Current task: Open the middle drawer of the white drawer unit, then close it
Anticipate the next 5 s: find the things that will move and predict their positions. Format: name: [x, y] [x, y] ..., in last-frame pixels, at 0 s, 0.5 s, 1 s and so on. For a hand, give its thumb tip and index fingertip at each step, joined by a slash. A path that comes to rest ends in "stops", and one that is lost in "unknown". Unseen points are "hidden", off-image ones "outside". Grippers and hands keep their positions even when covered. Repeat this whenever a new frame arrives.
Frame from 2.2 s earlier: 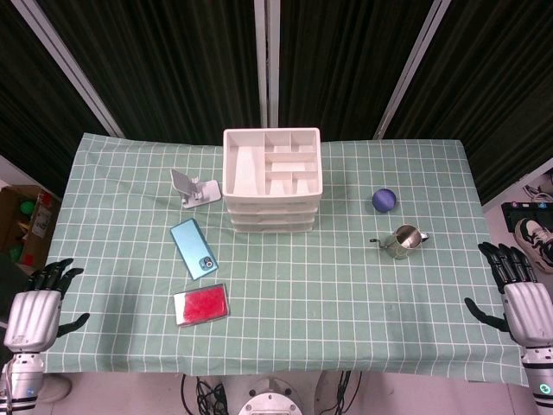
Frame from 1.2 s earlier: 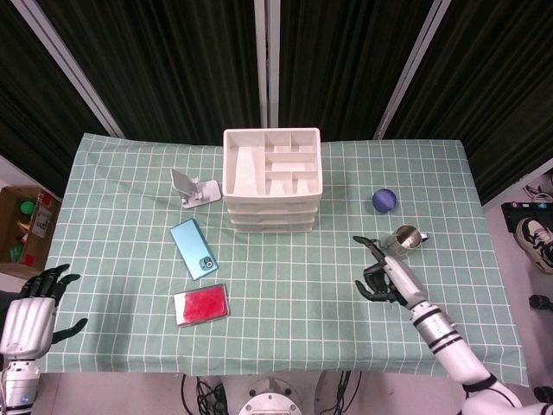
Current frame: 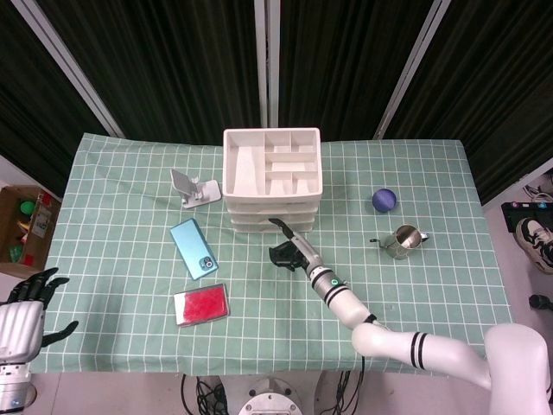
clear plastic middle drawer: [272, 195] [271, 195] [270, 199] [270, 204] [270, 204] [270, 205] [270, 213] [271, 228] [271, 237] stops
light blue cube: hidden hidden hidden [273, 214] [273, 214] [273, 215] [273, 219] [275, 233] [276, 243] stops
small white die: hidden hidden hidden hidden hidden hidden [257, 216] [258, 230] [258, 240] stops
blue square block: hidden hidden hidden hidden hidden hidden hidden [293, 216] [293, 225] stops
small metal chain: hidden hidden hidden hidden hidden hidden [289, 216] [287, 229] [288, 238] stops
right robot hand: [272, 259]/[269, 220] [267, 255]/[259, 220] [267, 257]/[257, 225] [273, 266]/[263, 231] [283, 271]/[276, 229] [296, 255]/[287, 220] [296, 257]/[286, 232] [300, 270]/[288, 247] [302, 281]/[288, 259] [309, 280]/[293, 247] [310, 267]/[293, 227]

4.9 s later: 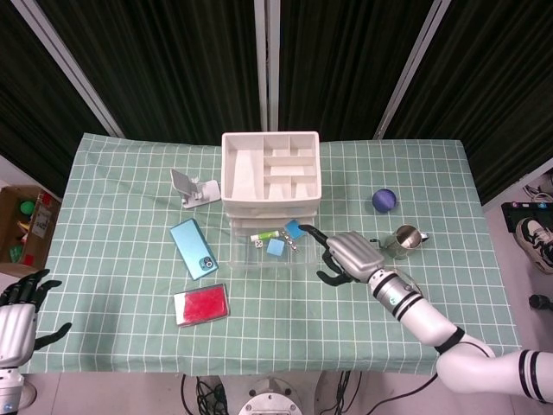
light blue cube: [276, 246] [276, 246] hidden [276, 247] hidden hidden [244, 247] stops
small white die: [258, 243] [258, 243] [258, 243] [258, 243] hidden hidden [237, 235] stops
left robot hand: [71, 323]/[61, 283] [67, 330]/[55, 290] [62, 336]/[50, 296] [65, 335]/[53, 293] [64, 336]/[51, 295] stops
right robot hand: [317, 272]/[299, 227] [283, 245]/[269, 227] [258, 246]/[250, 231] [264, 242]/[253, 228] [245, 245]/[233, 233] [232, 247]/[217, 234] [255, 243]/[243, 230] [261, 241]/[252, 228] [260, 242]/[251, 228] [261, 242]/[251, 229] [274, 241]/[264, 226]

